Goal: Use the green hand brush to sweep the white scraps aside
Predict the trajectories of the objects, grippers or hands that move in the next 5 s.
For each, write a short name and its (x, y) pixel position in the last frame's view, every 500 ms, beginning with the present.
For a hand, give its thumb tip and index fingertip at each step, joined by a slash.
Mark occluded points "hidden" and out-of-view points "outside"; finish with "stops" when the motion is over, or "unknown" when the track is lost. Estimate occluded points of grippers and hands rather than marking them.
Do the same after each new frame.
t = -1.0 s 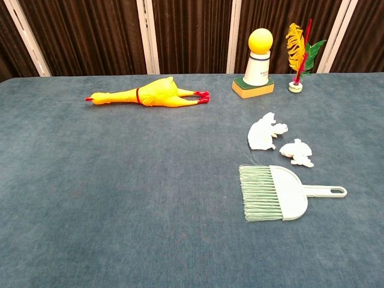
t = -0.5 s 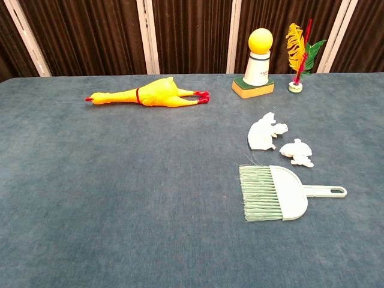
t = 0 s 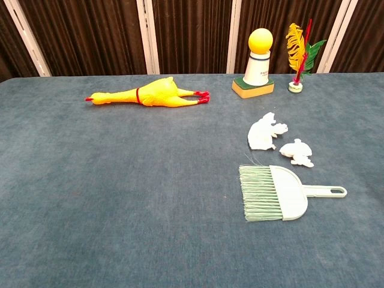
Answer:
green hand brush: (280, 193) (280, 193) (280, 193) (280, 193) (280, 193) (277, 193) (275, 184) (274, 159) (263, 141) (287, 130) (340, 109)
large white paper scrap: (265, 133) (265, 133) (265, 133) (265, 133) (265, 133) (265, 133) (265, 133) (265, 133) (265, 133) hidden (297, 121)
small white paper scrap: (298, 152) (298, 152) (298, 152) (298, 152) (298, 152) (298, 152) (298, 152) (298, 152) (298, 152) (300, 150) (312, 143)
robot hand: outside (361, 207)/(340, 168) (340, 200)/(331, 179) (332, 200)/(329, 187) (329, 200)/(324, 187) (324, 200)/(319, 187) (326, 182)/(321, 168) (326, 149)/(321, 135) (311, 132)/(308, 119) (316, 125)/(313, 115) outside

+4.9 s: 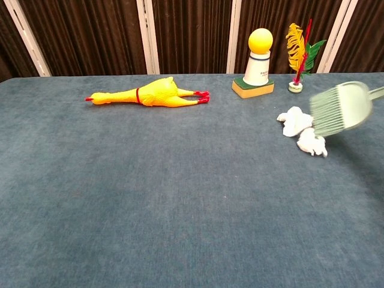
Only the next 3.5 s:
green hand brush: (346, 107) (315, 117) (304, 122) (346, 106) (368, 82) (320, 118) (262, 188) (265, 196)
large white paper scrap: (296, 121) (302, 120) (305, 120) (323, 110) (322, 111) hidden (320, 112) (320, 112)
small white paper scrap: (312, 142) (314, 144) (316, 145) (343, 144) (367, 149) (365, 152) stops
robot hand: outside outside (350, 102)/(346, 90) outside outside (377, 95)/(373, 82) (311, 166)/(304, 152) (362, 166)/(322, 108)

